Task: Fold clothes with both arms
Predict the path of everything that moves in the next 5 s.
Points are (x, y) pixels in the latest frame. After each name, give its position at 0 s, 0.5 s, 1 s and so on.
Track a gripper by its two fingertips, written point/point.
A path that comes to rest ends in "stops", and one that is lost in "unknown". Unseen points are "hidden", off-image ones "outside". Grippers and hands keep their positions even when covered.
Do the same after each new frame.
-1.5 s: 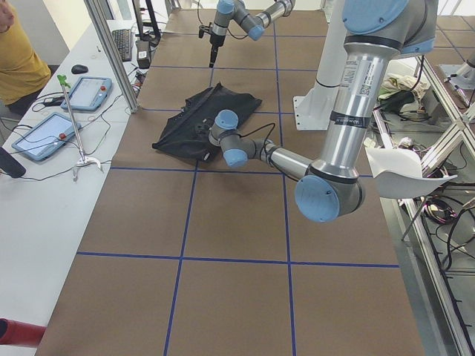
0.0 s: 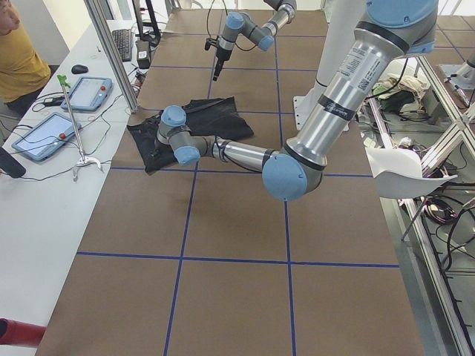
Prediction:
black garment: (189, 131) (189, 131) (189, 131) (189, 131) (189, 131) (191, 130) (200, 127) (210, 123) stops
left gripper: (154, 156)/(152, 154) (156, 158)/(154, 155) (157, 159)/(156, 156) (158, 159)/(156, 156) (158, 159)/(156, 156) (158, 160)/(156, 157) (158, 163)/(155, 160) (158, 166)/(154, 162) stops
right gripper: (214, 81)/(216, 81) (214, 89)/(216, 90) (214, 97)/(217, 98) (216, 97)/(219, 98) (219, 98)/(221, 98) (224, 97)/(226, 98) (237, 95)/(239, 96) (251, 93)/(252, 94) (246, 93)/(249, 94) (236, 96)/(239, 96) (241, 99)/(244, 100)

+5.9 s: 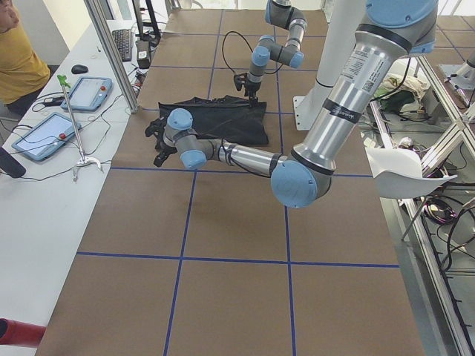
right gripper: (250, 105)/(253, 105) (249, 104)/(252, 104) (248, 103)/(251, 102) (248, 100)/(252, 98) (249, 96)/(252, 95) (244, 99)/(247, 98) (237, 103)/(240, 103) (231, 107)/(234, 107) (228, 104)/(231, 104) (224, 101)/(227, 101) (215, 101)/(218, 100)

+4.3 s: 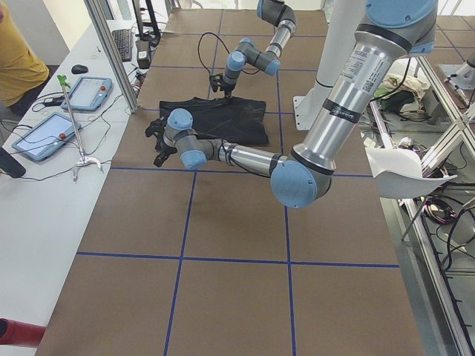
left gripper: (159, 167)/(154, 163) (159, 167)/(155, 163) (159, 167)/(155, 164) (160, 168)/(156, 165) (161, 170)/(157, 166) (162, 171)/(157, 167) (162, 170)/(157, 167) (180, 163)/(176, 160) (212, 151)/(209, 148) (233, 148)/(229, 145) (251, 147)/(249, 144)
right gripper: (226, 102)/(229, 102) (218, 101)/(221, 101) (209, 100)/(212, 100) (202, 101)/(205, 100) (197, 102)/(199, 101) (192, 99)/(195, 98) (193, 85)/(196, 84) (202, 77)/(205, 76) (220, 73)/(223, 73) (230, 74)/(233, 74) (239, 76)/(242, 76)

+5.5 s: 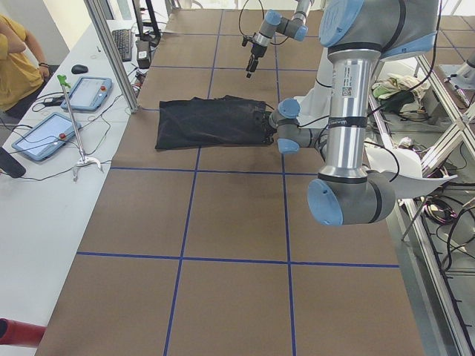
right gripper: (247, 77)/(250, 78) (247, 77)/(250, 78) (247, 77)/(250, 78) (247, 77)/(250, 78) (247, 77)/(250, 78) (247, 77)/(250, 78) (247, 80)/(250, 81) (246, 86)/(249, 88) (245, 92)/(248, 94) (246, 95)/(249, 96) (248, 97)/(251, 98)

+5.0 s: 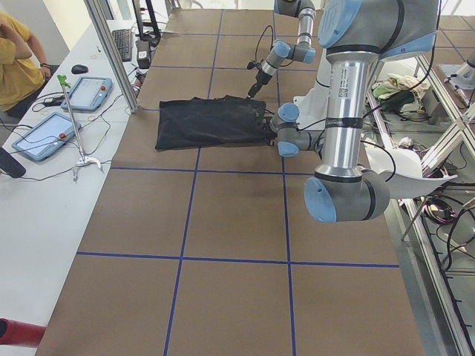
black garment: (212, 123) (212, 123) (212, 123) (213, 122) (215, 121) (217, 119) (227, 114) (233, 111) (229, 111) (225, 111) (221, 112)
left gripper: (269, 145)/(268, 144) (269, 145)/(268, 144) (269, 145)/(268, 144) (270, 144)/(269, 142) (272, 141)/(270, 140) (273, 138)/(272, 137) (280, 124)/(279, 122) (282, 112)/(280, 111) (266, 111)/(264, 110) (250, 110)/(249, 109) (236, 113)/(235, 112)
right gripper: (248, 97)/(251, 99) (248, 98)/(251, 100) (249, 99)/(252, 100) (251, 98)/(253, 99) (254, 95)/(255, 95) (257, 91)/(258, 92) (267, 83)/(268, 84) (272, 76)/(273, 77) (260, 75)/(262, 75) (249, 73)/(250, 74) (235, 76)/(237, 77)

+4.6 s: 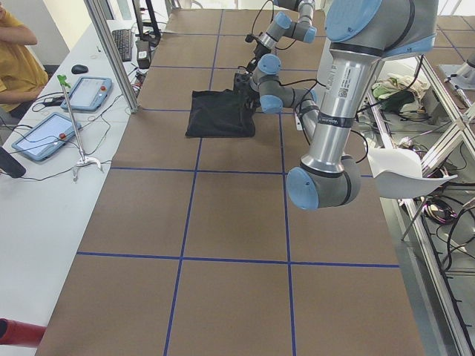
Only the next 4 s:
black garment: (223, 111) (220, 112) (216, 113) (213, 114) stops
left gripper: (246, 110)/(245, 108) (233, 115)/(231, 113) (219, 119)/(218, 118) (206, 124)/(205, 123) (201, 123)/(199, 121) stops
right gripper: (246, 73)/(247, 73) (231, 77)/(233, 78) (217, 82)/(219, 83) (203, 87)/(205, 88) (195, 84)/(198, 85) (199, 82)/(202, 84) (207, 82)/(210, 83) (205, 87)/(208, 88) (202, 93)/(205, 93)

